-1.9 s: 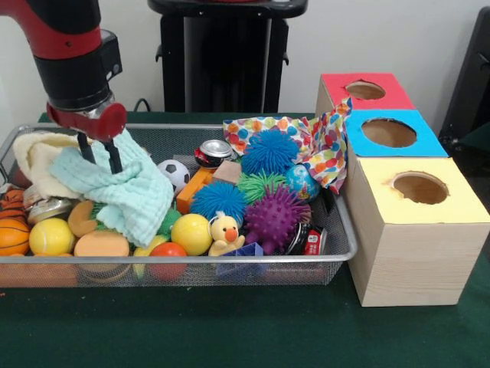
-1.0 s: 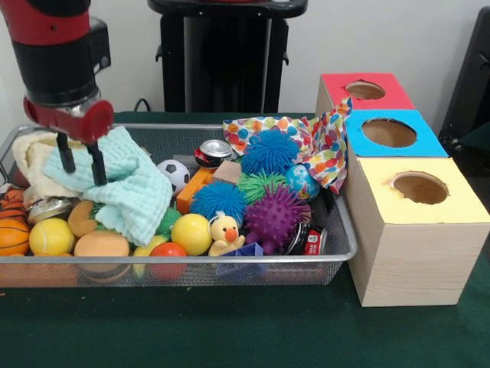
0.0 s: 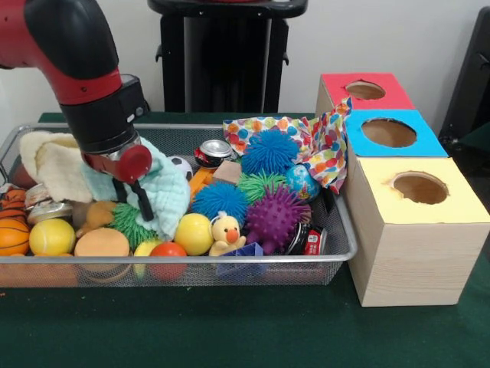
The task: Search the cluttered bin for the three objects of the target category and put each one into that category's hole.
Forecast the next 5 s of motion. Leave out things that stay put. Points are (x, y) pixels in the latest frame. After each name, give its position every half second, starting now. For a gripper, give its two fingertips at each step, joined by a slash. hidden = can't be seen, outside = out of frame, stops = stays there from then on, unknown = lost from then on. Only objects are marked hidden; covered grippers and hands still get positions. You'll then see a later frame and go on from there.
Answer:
mint green cloth: (142, 186) (152, 192) (180, 188) (259, 149) (339, 132) (325, 149) stops
green spiky ball with eyes: (134, 223) (142, 228) (162, 225) (263, 183) (323, 141) (302, 202) stops
robot gripper: (123, 202)/(149, 219) (138, 209)/(151, 228) (178, 202)/(191, 222) (282, 157)/(290, 175) (345, 121)/(351, 137) (296, 118)/(305, 137) (243, 103)/(244, 120) (105, 122)/(100, 140) (69, 139)/(66, 158) (99, 155)/(101, 175) (112, 161)/(115, 179)

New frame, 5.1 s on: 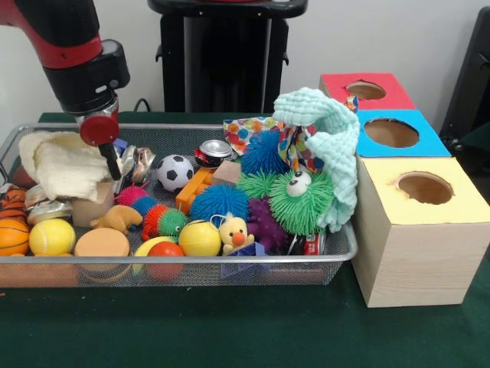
cream cloth: (68, 163) (64, 163) (62, 164) (63, 167) (94, 174) (177, 185) (234, 198) (234, 217) stops
robot gripper: (114, 162)/(117, 179) (105, 162)/(109, 177) (97, 165)/(102, 178) (97, 167)/(102, 179) (129, 161)/(134, 174) (218, 149)/(223, 162) (275, 140)/(283, 154) (260, 136)/(276, 150) (211, 136)/(219, 151) (130, 148)/(129, 164) (88, 164)/(87, 182)

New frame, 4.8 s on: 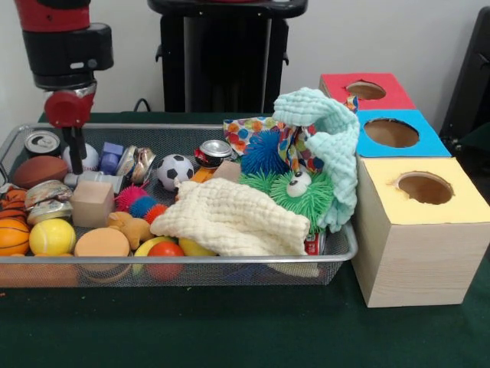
wooden cube: (93, 204) (92, 206) (91, 219) stops
crushed silver can: (49, 203) (49, 203) (47, 203) (47, 203) (48, 201) (47, 200) (44, 199) (35, 201) (32, 204) (28, 205) (47, 204)
robot gripper: (82, 158)/(77, 174) (95, 174)/(96, 194) (94, 195)/(97, 215) (95, 201)/(100, 220) (95, 199)/(100, 217) (84, 189)/(88, 206) (64, 172)/(69, 187) (50, 173)/(56, 188) (36, 179)/(45, 194) outside outside

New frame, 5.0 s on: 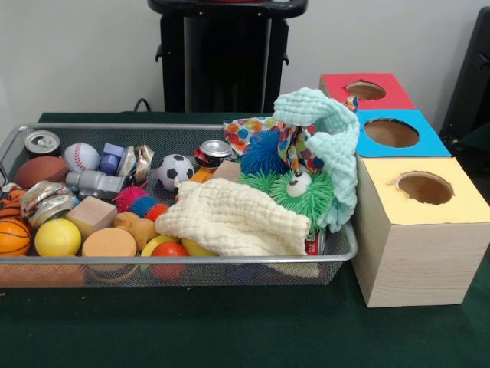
gray toy bolt: (96, 184) (96, 184) (96, 184) (96, 184) (96, 184) (96, 184) (96, 184) (96, 184) (107, 182) (107, 182) (112, 182)
robot gripper: outside outside (35, 142)/(56, 150) (84, 148)/(104, 156) (109, 163)/(127, 171) (108, 170)/(125, 178) (65, 170)/(80, 181) (33, 174)/(44, 187) (37, 178)/(51, 191) (64, 174)/(78, 185) (84, 182)/(99, 192)

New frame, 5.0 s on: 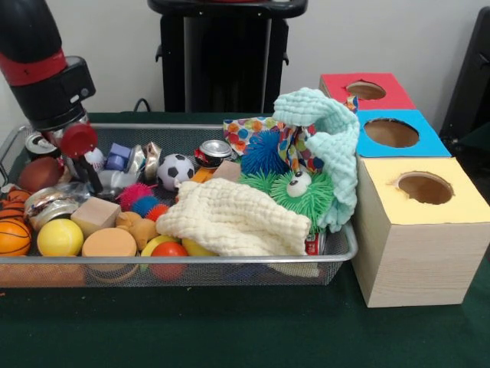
crushed silver can: (51, 209) (49, 209) (45, 211) (41, 212) (46, 208) stops
brown toy football: (41, 175) (39, 175) (43, 177) (52, 180) stops
gray toy bolt: (112, 182) (107, 186) stops
robot gripper: (84, 182)/(99, 192) (76, 188)/(90, 199) (58, 188)/(70, 201) (29, 178)/(38, 193) (11, 172)/(19, 187) (28, 157)/(34, 173) (82, 162)/(89, 177) (99, 174)/(105, 189) (74, 172)/(86, 187) (61, 164)/(68, 180) (61, 163)/(65, 178)

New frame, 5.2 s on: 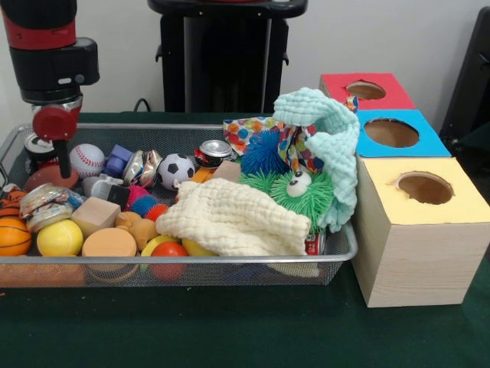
wooden cube: (96, 218) (96, 218) (96, 217) (98, 217) (102, 218) (105, 219) (118, 210) (115, 206) (96, 212) stops
gray toy bolt: (104, 189) (104, 189) (106, 188) (109, 187) (110, 187) (111, 187) (119, 177) (122, 174) (116, 181) stops
robot gripper: (62, 163)/(66, 178) (59, 173)/(55, 188) (63, 178)/(57, 193) (76, 188)/(69, 203) (89, 202)/(82, 217) (90, 205)/(84, 221) (97, 195)/(97, 210) (96, 176)/(100, 190) (84, 159)/(86, 174) (71, 165)/(67, 183) (71, 175)/(67, 192)

